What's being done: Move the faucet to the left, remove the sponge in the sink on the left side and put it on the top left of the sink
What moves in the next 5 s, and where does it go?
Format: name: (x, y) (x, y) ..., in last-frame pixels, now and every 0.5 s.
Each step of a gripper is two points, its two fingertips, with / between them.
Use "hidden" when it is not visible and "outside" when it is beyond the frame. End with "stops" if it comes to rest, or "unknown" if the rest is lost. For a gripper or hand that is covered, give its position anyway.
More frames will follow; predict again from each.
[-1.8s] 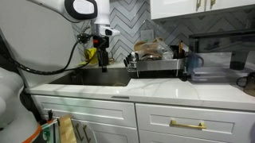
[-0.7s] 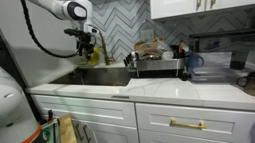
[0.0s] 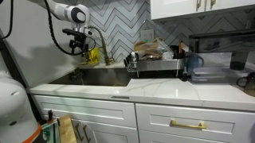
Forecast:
gripper: (83, 57)/(73, 54) (83, 57)/(73, 54) (77, 52)/(67, 48) (74, 51)/(65, 47) (72, 51)/(63, 47) (61, 54)/(54, 50) (60, 55)/(53, 51) (63, 61)/(56, 58) (65, 62)/(58, 61) (72, 65)/(65, 65) (75, 65)/(68, 65)

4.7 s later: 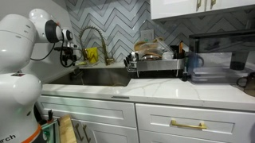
dark sponge: (77, 71) (77, 71) (77, 71) (77, 71) (77, 71) (77, 71) (77, 71) (76, 71) (74, 71) (73, 66) (77, 60)
gripper: (74, 66)/(67, 65) (76, 65)/(69, 65) (80, 66)/(73, 65) (80, 68)/(74, 67) (79, 70)/(75, 69) (79, 70)/(75, 69) (78, 70)/(77, 70) (77, 67)/(76, 67) (74, 66)/(73, 65) (72, 61)/(71, 60) (76, 56)/(76, 56)

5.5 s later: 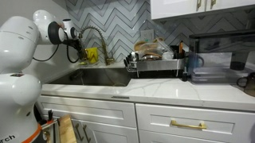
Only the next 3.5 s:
dark sponge: (82, 56) (83, 59) (83, 61) stops
gripper: (80, 52)/(80, 52) (81, 53)/(80, 53) (80, 54)/(79, 54) (80, 57)/(76, 54) (77, 57)/(73, 54) (69, 54)/(66, 53) (69, 51)/(66, 53) (69, 45)/(66, 47)

